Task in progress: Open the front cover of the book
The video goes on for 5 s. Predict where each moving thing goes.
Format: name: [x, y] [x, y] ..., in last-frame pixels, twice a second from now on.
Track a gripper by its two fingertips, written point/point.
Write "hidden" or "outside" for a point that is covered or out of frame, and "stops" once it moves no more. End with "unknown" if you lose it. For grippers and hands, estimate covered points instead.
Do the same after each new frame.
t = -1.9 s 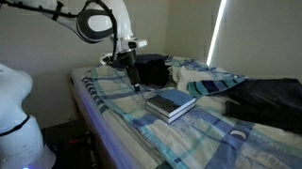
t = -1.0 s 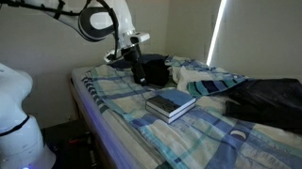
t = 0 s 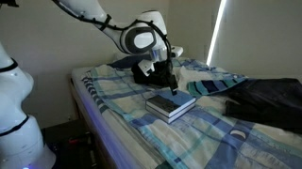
gripper: [175, 94]/[167, 87] [187, 98]/[176, 91] [194, 101]/[183, 93] [197, 100]/[186, 93] [197, 103]/[187, 96] [199, 104]/[192, 99] [200, 108]/[200, 107] [204, 112]/[203, 111] [202, 107]/[202, 106] [198, 106]/[198, 105] [193, 105]/[192, 105]

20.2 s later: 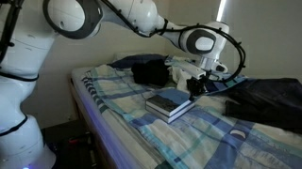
gripper: [192, 101]/[191, 100] [191, 103]/[191, 103] [190, 104]/[190, 104] [190, 104]/[189, 103] [190, 102]/[189, 102] [190, 98]/[190, 98] [189, 95]/[189, 94] [189, 90]/[189, 90] [187, 87]/[187, 87] [187, 88]/[187, 87] [189, 90]/[185, 88]

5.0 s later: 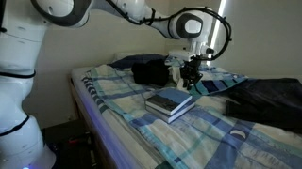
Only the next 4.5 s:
gripper: [189, 90]/[185, 88] [192, 97]/[183, 91] [194, 103]/[189, 98] [193, 103]/[193, 103] [191, 103]/[190, 102] [189, 102]/[188, 101] [188, 100]/[187, 99] [188, 95]/[187, 94] [186, 89]/[185, 88] [181, 81]/[180, 81]

